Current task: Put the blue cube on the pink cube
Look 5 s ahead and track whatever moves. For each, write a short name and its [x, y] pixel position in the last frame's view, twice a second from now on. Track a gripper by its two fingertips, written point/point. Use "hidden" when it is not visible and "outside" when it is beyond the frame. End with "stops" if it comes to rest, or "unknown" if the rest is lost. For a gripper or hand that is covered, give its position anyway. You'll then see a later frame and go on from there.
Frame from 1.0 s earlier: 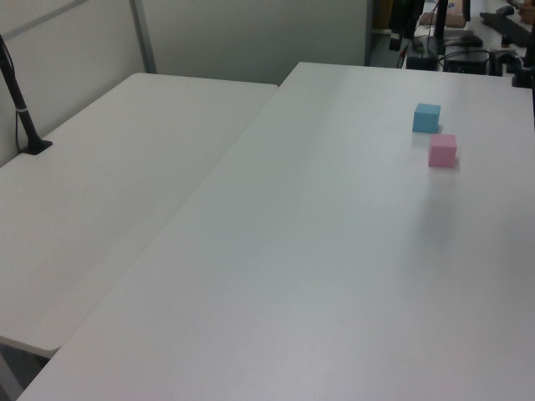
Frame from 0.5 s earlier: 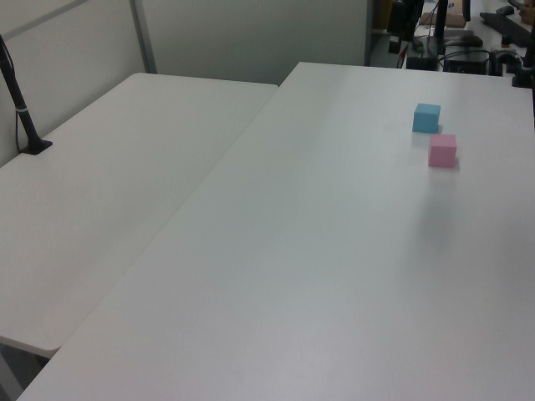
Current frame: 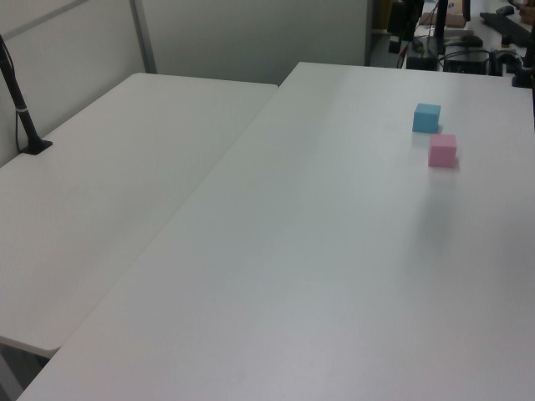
blue cube: [426, 118] [426, 118] [426, 118] [426, 118] [426, 118] [426, 118] [428, 106] [448, 86] [451, 108] [440, 124] [447, 129]
gripper: [407, 42]/[394, 54] [407, 42]/[394, 53] [424, 28]/[417, 44] [439, 45]/[431, 63] [440, 79]/[435, 97] [438, 103]/[433, 120] [438, 106]/[434, 117] [460, 77]/[460, 84] [457, 105]/[459, 113] [449, 117]/[451, 127] [454, 113]/[458, 129]

